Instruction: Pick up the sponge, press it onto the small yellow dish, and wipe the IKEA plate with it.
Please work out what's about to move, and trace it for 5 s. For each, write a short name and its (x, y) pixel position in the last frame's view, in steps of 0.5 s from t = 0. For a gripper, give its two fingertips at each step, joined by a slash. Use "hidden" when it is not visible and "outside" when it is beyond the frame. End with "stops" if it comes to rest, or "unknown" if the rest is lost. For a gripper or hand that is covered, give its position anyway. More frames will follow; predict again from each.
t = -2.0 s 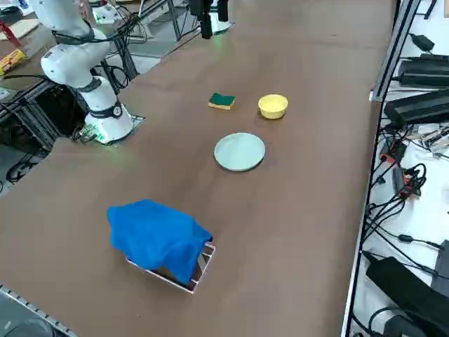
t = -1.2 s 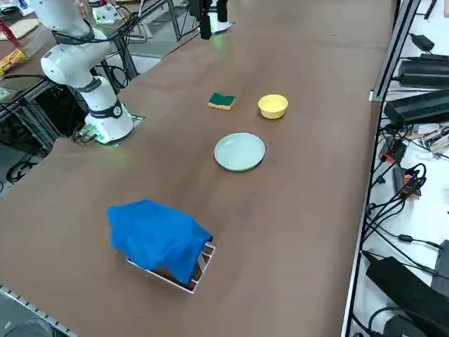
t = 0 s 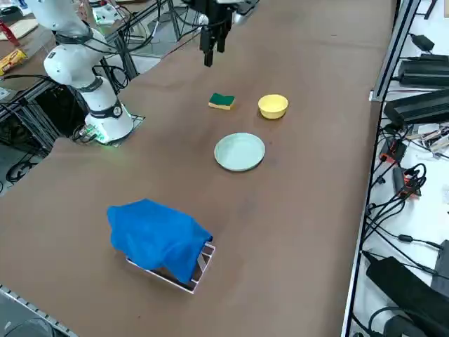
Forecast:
gripper: (208, 65)/(221, 52) (210, 72)/(222, 61) (216, 85)/(225, 73) (219, 94)/(227, 83) (220, 97)/(228, 86) (217, 107)/(225, 95) (216, 106)/(224, 94) (215, 108)/(223, 96) (216, 108)/(222, 99) (219, 106)/(222, 102) (219, 102)/(221, 99)

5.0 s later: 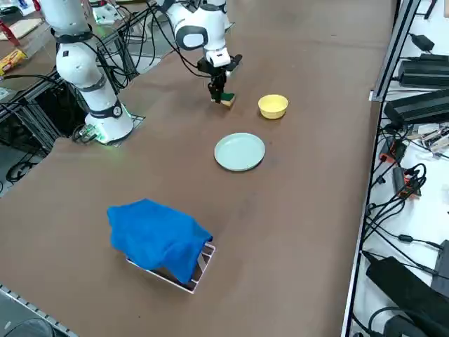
green and yellow sponge: (223, 98) (232, 85) (240, 71) (252, 73) (263, 77) (267, 85) (271, 94) (269, 99) (269, 103) (272, 106) (272, 107)
gripper: (219, 102)/(221, 99) (221, 95)/(223, 92) (234, 74)/(237, 71) (247, 75)/(250, 72) (258, 79)/(261, 75) (264, 90)/(266, 86) (265, 97)/(267, 93) (263, 103)/(265, 99) (263, 105)/(265, 101) (266, 108)/(268, 104) (266, 110)/(269, 106)

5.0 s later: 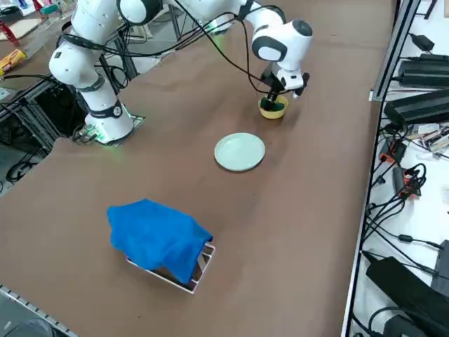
green and yellow sponge: (272, 107) (272, 107) (272, 107) (273, 105) (276, 99) (273, 102) (267, 107) (258, 117) (242, 137) (235, 144) (234, 150)
gripper: (266, 110)/(269, 106) (266, 110)/(268, 106) (266, 111)/(268, 107) (266, 111)/(268, 107) (271, 105)/(273, 100) (273, 85)/(275, 81) (266, 95)/(269, 90) (252, 123)/(255, 117) (236, 143)/(239, 138) (230, 148)/(233, 143) (226, 153)/(229, 148)

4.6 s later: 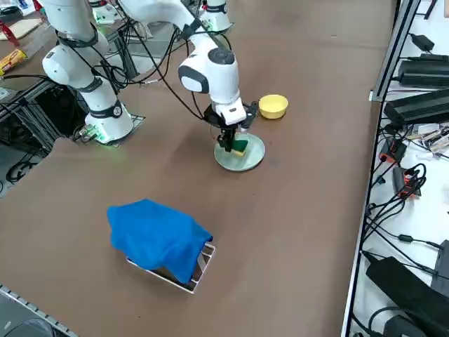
green and yellow sponge: (234, 146) (234, 151) (234, 156) (239, 156) (249, 153) (249, 150) (245, 146) (242, 143) (236, 147) (238, 153) (242, 158)
gripper: (229, 150)/(232, 144) (225, 155)/(228, 150) (224, 161)/(226, 156) (235, 166)/(237, 160) (245, 160)/(247, 155) (251, 147)/(253, 141) (245, 146)/(247, 140) (237, 145)/(239, 140) (231, 153)/(233, 147) (230, 158)/(231, 152) (236, 165)/(237, 159)

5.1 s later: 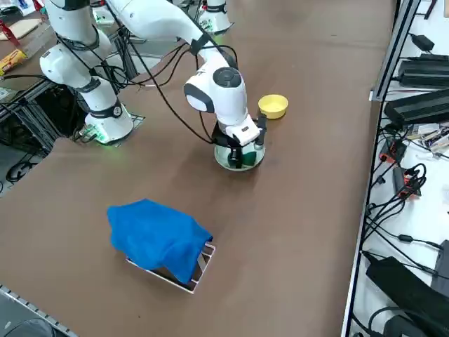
green and yellow sponge: (243, 159) (249, 153) (249, 148) (246, 144) (245, 144) (245, 147) (244, 150) (247, 128) (250, 106) (240, 87) (234, 90)
gripper: (239, 166)/(240, 159) (246, 160)/(247, 154) (249, 151)/(250, 145) (244, 148)/(245, 143) (234, 149)/(235, 143) (230, 157)/(231, 151) (240, 156)/(241, 150) (248, 141)/(250, 135) (245, 110)/(247, 105) (237, 93)/(239, 88) (234, 89)/(237, 85)

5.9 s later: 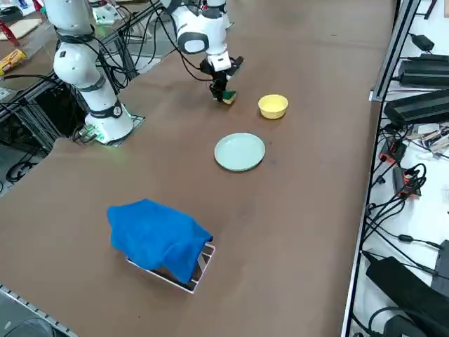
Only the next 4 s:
gripper: (221, 100)/(223, 97) (216, 99)/(218, 95) (214, 101)/(218, 95) (212, 102)/(220, 90) (216, 98)/(224, 85) (227, 71)/(237, 58) (243, 50)/(255, 36) (249, 62)/(263, 45) (236, 64)/(254, 49)

